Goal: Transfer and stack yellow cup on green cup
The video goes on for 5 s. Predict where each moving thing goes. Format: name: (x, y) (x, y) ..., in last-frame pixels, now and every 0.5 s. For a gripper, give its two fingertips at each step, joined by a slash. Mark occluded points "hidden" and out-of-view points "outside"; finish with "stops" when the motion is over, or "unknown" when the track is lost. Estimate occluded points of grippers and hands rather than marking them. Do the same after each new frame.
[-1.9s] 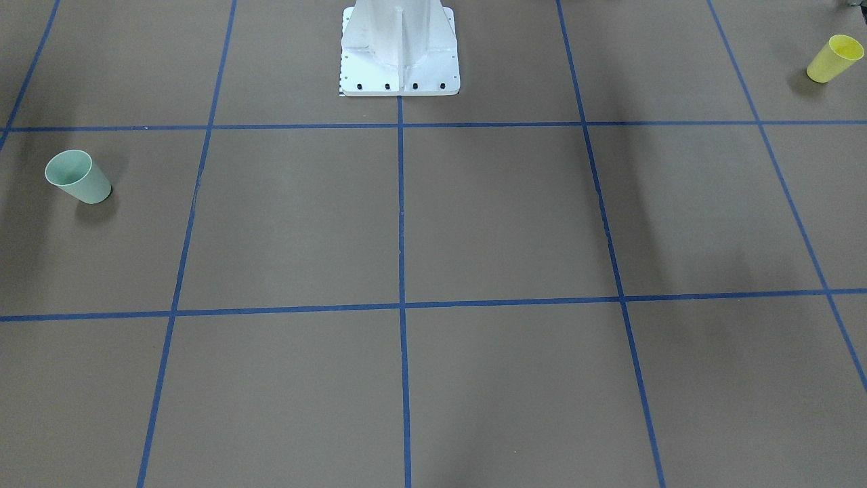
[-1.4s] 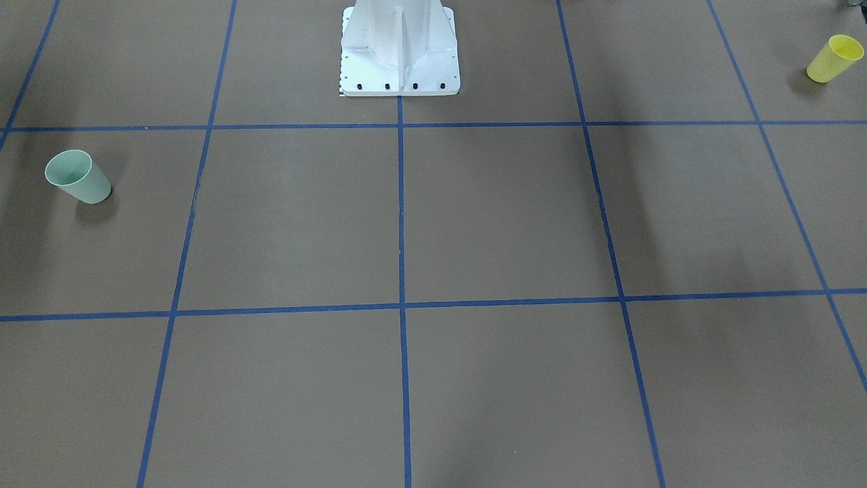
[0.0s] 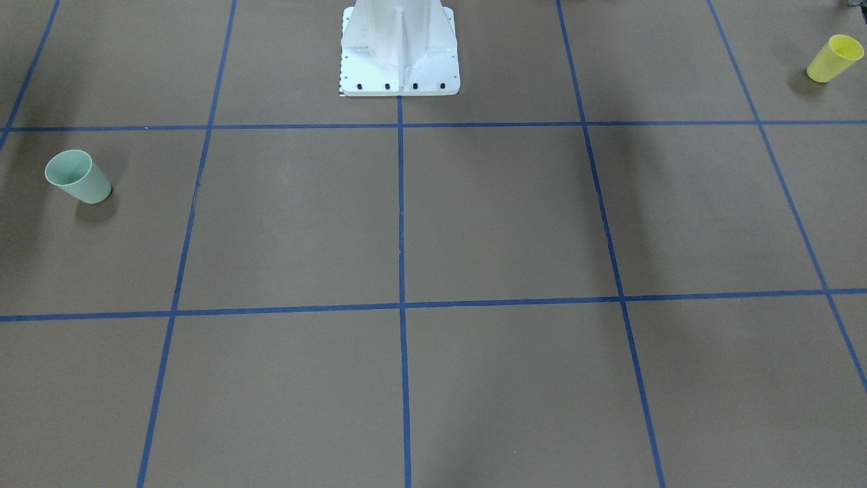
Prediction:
robot's left gripper: outside outside outside outside outside outside outside outside outside (850, 65)/outside (847, 62)/outside

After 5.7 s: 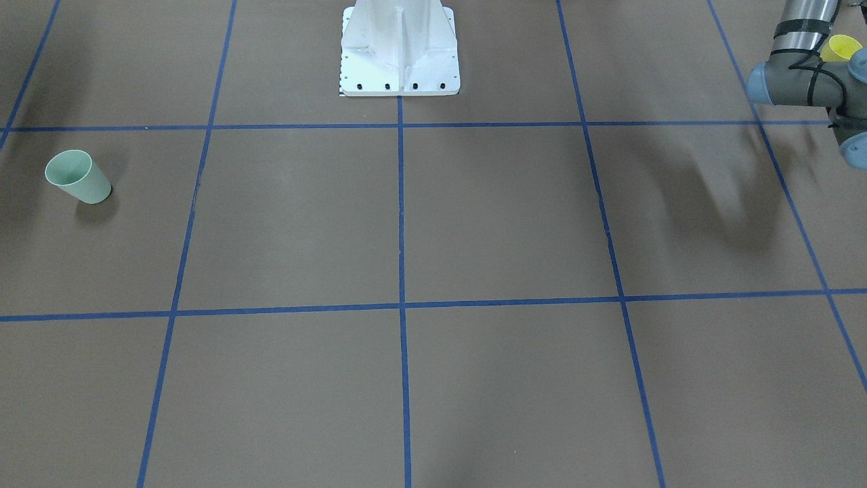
robot's left gripper: (816, 62)/(852, 79) (811, 66)/(845, 82) (814, 61)/(849, 73) (812, 53)/(848, 61) (817, 49)/(844, 55) (822, 43)/(847, 51) (845, 31)/outside outside outside outside outside

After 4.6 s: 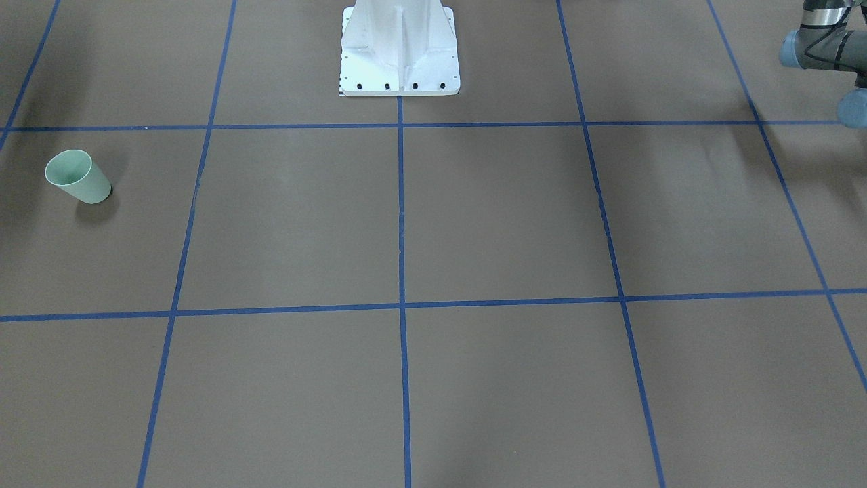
yellow cup: hidden hidden hidden hidden (857, 151) (760, 137) (657, 125) (544, 124) (482, 135) (449, 151) (415, 167)
robot's left gripper: outside outside outside outside outside/(841, 165) (784, 176)/(751, 152) (651, 158)/(633, 123) (518, 147)/(509, 107) (448, 175)/(439, 139) (415, 197)/(409, 163) (410, 200)/(405, 167)
robot's right gripper: outside outside outside outside outside outside outside outside outside (148, 178)/(99, 201) (315, 157)/(264, 181)

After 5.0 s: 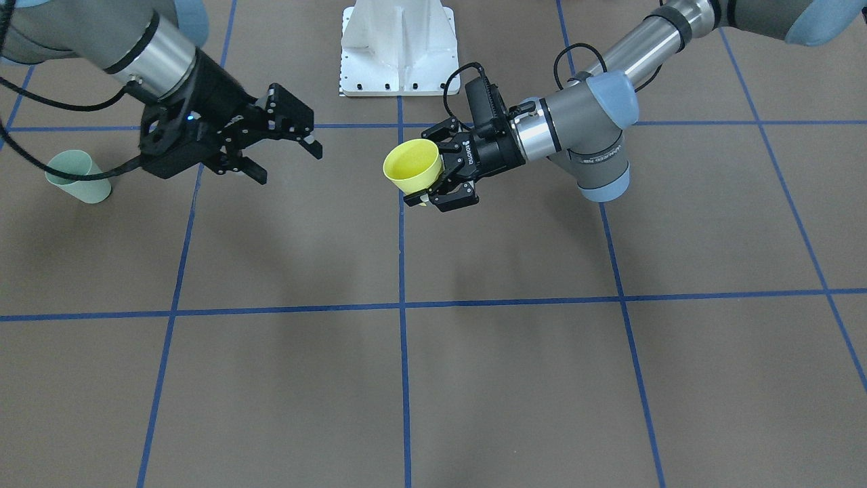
robot's left gripper: (409, 199)/(404, 166) (404, 187)/(401, 154) (410, 182)/(407, 151) (411, 182)/(408, 151) (408, 186)/(405, 154) (407, 187)/(404, 155) (407, 187)/(404, 155) (409, 188)/(406, 157) (410, 188)/(407, 156) stops
robot's right gripper: (322, 155)/(271, 179) (395, 132)/(345, 159) (406, 130)/(358, 156) (407, 139)/(358, 163) (408, 146)/(359, 165) (411, 148)/(362, 165) (410, 152)/(371, 166) (407, 154)/(384, 163) (411, 152)/(385, 163) stops

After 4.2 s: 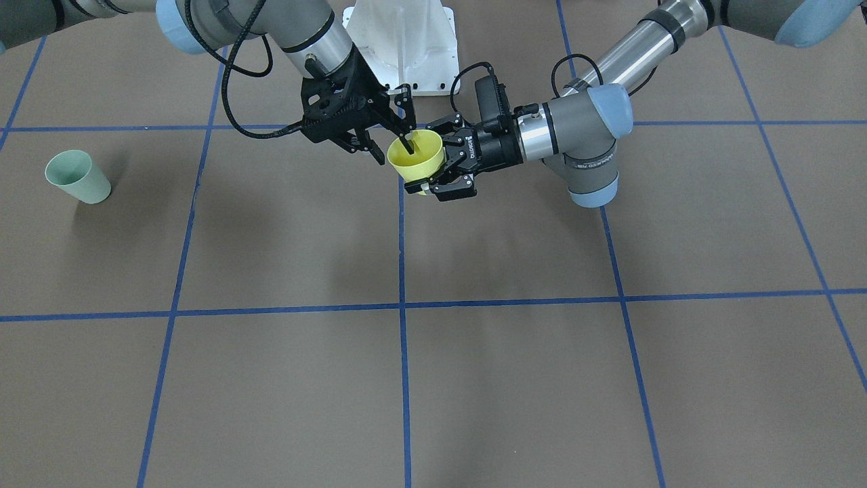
yellow cup: (416, 160) (418, 156) (420, 153) (418, 153) (405, 164) (377, 183) (298, 224) (169, 269) (85, 267) (65, 240) (41, 213)
robot's left gripper: (409, 186)/(406, 155) (410, 182)/(408, 151) (410, 181)/(407, 150) (413, 184)/(410, 142) (415, 188)/(409, 146) (416, 196)/(408, 154) (420, 204)/(409, 162) (448, 232)/(428, 190) (503, 237)/(468, 196) (623, 234)/(570, 202) (751, 225)/(686, 204)
robot's right gripper: (412, 152)/(385, 163) (412, 152)/(387, 162) (409, 153)/(398, 158) (407, 155)/(398, 158) (389, 167)/(387, 168) (364, 181)/(362, 182) (287, 226)/(285, 226) (143, 268)/(140, 268) (60, 267)/(57, 267) (44, 242)/(41, 242) (16, 210)/(13, 210)

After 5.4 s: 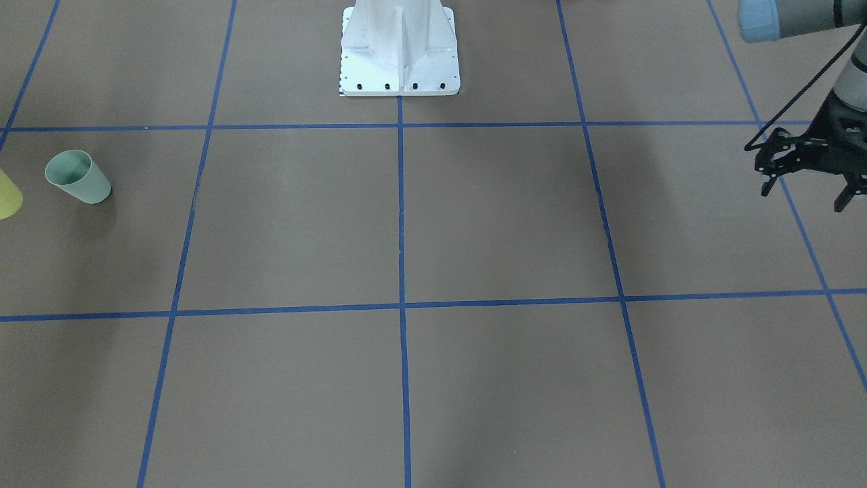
yellow cup: (0, 192) (2, 175) (5, 158) (15, 146) (39, 148) (44, 150) (50, 154) (58, 160) (67, 167) stops
robot's left gripper: (835, 206)/(768, 192) outside/(837, 180) outside outside stops
robot's right gripper: outside outside outside outside (14, 153)/(12, 153) (22, 156)/(20, 156) (28, 155)/(25, 156) (42, 153)/(9, 159) outside outside outside

